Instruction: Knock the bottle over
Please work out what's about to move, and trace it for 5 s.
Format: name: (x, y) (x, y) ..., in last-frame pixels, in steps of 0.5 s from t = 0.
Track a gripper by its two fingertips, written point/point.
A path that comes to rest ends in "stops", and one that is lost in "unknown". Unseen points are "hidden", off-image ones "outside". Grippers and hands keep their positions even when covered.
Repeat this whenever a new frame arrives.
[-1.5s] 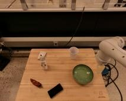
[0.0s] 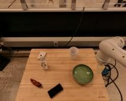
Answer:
robot's right gripper: (98, 73)/(94, 58) (92, 71)/(88, 57) (89, 70)/(84, 56) (82, 68)/(77, 55) (76, 67)/(71, 54) (72, 67)/(66, 55) (68, 65)/(65, 57) (66, 65)/(62, 57) (63, 63)/(60, 59) (60, 61)/(59, 60) (58, 61)/(57, 60)

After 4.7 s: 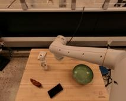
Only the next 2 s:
white carton-style bottle: (43, 61) (43, 61) (43, 61) (42, 61) (40, 61)
robot's right gripper: (59, 61)/(58, 60) (57, 61)/(56, 60) (53, 61)/(53, 60) (49, 61)/(49, 60) (45, 61)/(45, 60)

